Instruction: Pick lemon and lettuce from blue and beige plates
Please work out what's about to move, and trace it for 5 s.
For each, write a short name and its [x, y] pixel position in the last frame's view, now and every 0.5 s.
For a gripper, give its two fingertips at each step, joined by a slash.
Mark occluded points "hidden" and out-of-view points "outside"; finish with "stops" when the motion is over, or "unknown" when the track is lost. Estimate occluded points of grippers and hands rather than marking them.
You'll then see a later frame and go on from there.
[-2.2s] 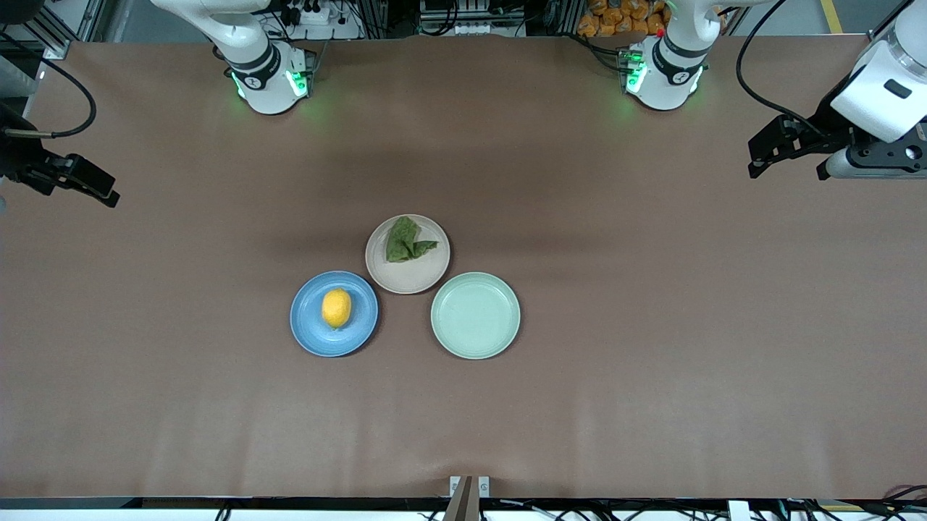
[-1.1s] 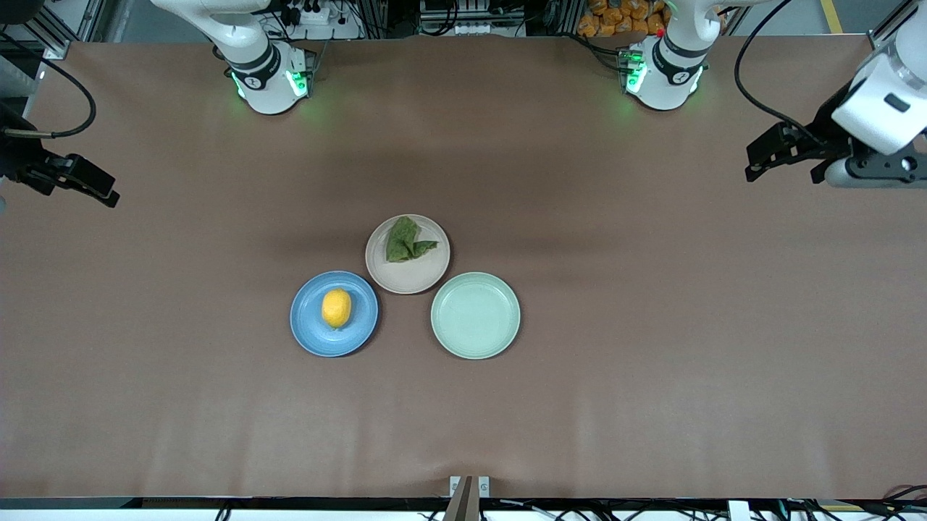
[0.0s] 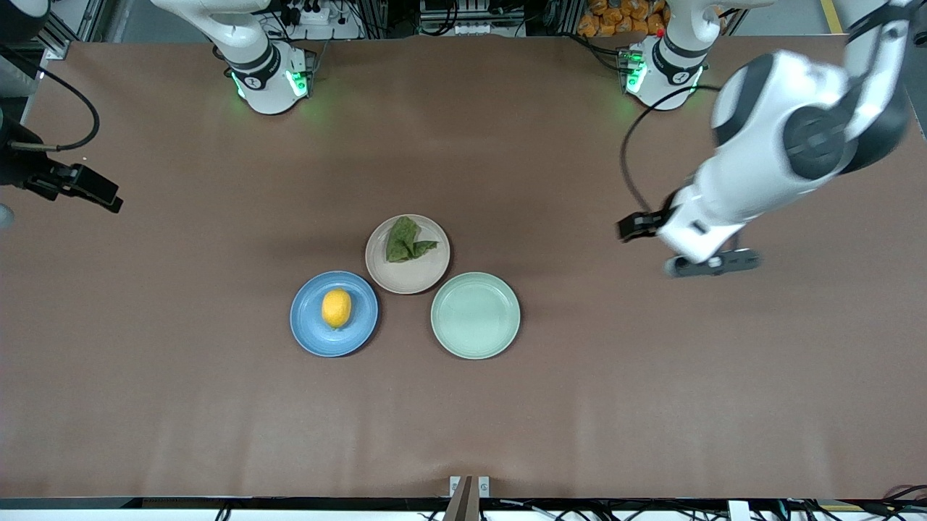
robot's left gripper: [622, 239]/[670, 233] [545, 258]/[589, 248] [489, 255]/[530, 244] [442, 256]/[480, 245] [417, 264]/[453, 257] [406, 252]/[442, 247] [394, 250]/[431, 246] [389, 244]/[424, 241] [387, 239]/[420, 237] [397, 242]/[402, 241] [415, 243]/[417, 243]
robot's right gripper: [61, 197]/[118, 208] [90, 216]/[144, 226] [136, 245]/[187, 251] [185, 276]/[234, 281] [227, 305]/[273, 307] [258, 313]/[302, 313] [280, 320]/[322, 319] [282, 323]/[324, 321] [287, 321]/[328, 321] [300, 317]/[339, 317] [309, 315]/[348, 315]

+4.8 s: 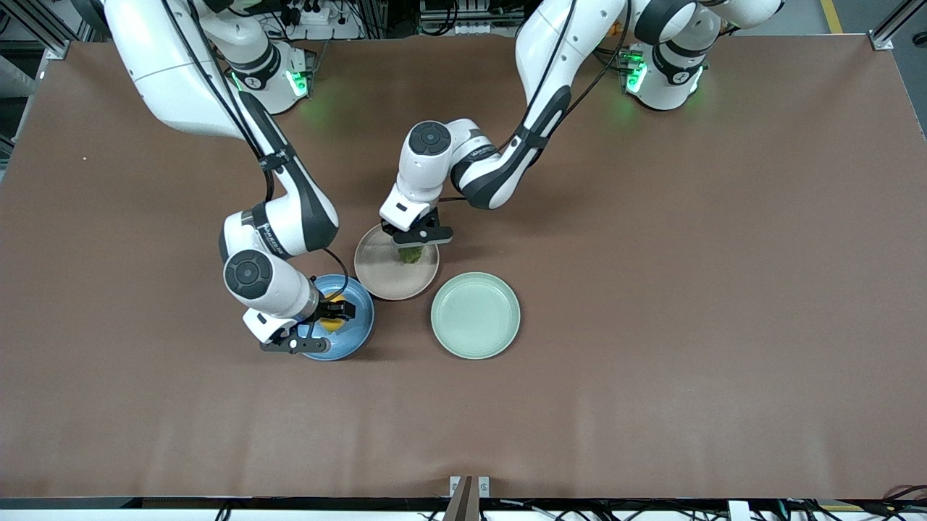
yellow lemon: [333, 311] [333, 313] [332, 312] [322, 308] [312, 305] [283, 300] [239, 298] [220, 301] stops
green lettuce leaf: [408, 243] [437, 252] hidden hidden hidden [660, 346] [632, 355] [612, 359] stops
robot's left gripper: [404, 241]/[405, 241] [432, 250]/[433, 250] [490, 266]/[492, 266] [544, 297]/[546, 297] [617, 328]/[618, 327] [667, 341]/[670, 339] [661, 346]/[686, 328] [672, 332]/[707, 310] [652, 285]/[690, 267] [658, 272]/[701, 261] [673, 252]/[722, 244]
robot's right gripper: [307, 316]/[346, 316] [312, 315]/[350, 315] [316, 312]/[352, 312] [323, 313]/[347, 313] [314, 303]/[338, 303] [274, 298]/[301, 299] [227, 298]/[254, 298] [209, 303]/[236, 301] stops

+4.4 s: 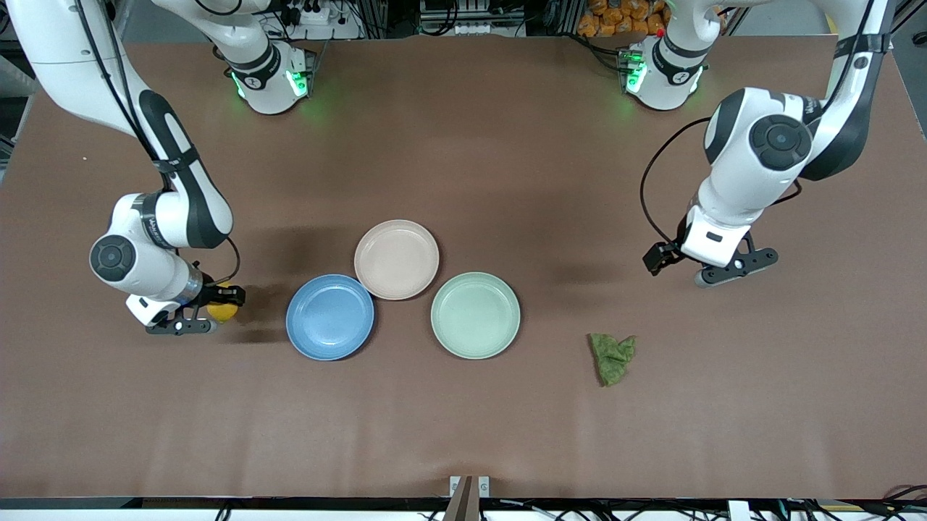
robot's left gripper: [654, 273]/[696, 259] [669, 260]/[716, 252] [684, 225]/[736, 221] [720, 196]/[780, 195] [734, 179]/[796, 180] [733, 179]/[795, 179] [733, 180]/[794, 179] [730, 183]/[791, 182] stops
robot's right gripper: [214, 303]/[239, 302] [209, 300]/[233, 299] [212, 300]/[236, 298] [203, 294]/[240, 292] [183, 283]/[223, 280] [155, 264]/[198, 262] [135, 261]/[180, 260] [113, 270]/[161, 268] [108, 272]/[158, 270] [100, 262]/[152, 259] [88, 251]/[142, 250]

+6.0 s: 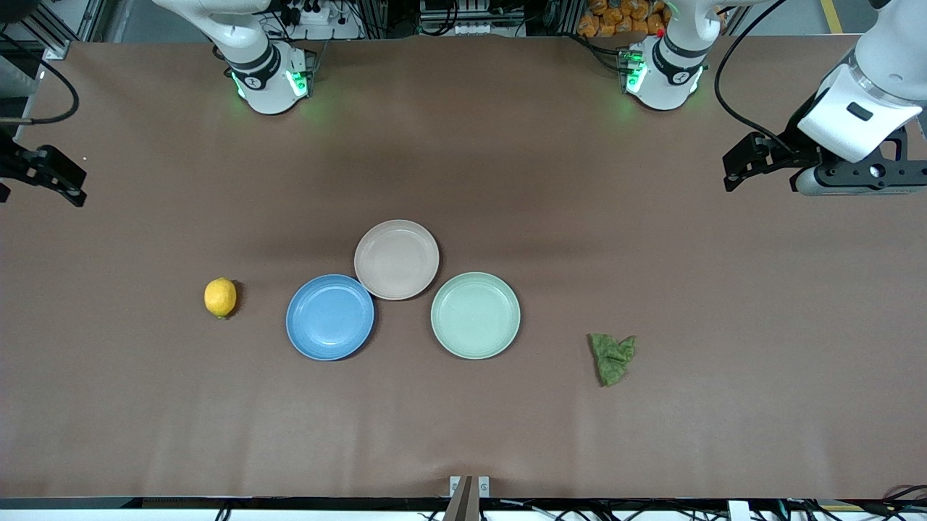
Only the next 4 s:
robot's right gripper: [11, 199]/[81, 202] [2, 194]/[72, 199] [12, 189]/[75, 197] [16, 179]/[78, 188] [23, 179]/[85, 187] [23, 181]/[86, 188] [23, 182]/[86, 189] [17, 182]/[81, 190] [16, 183]/[81, 191]

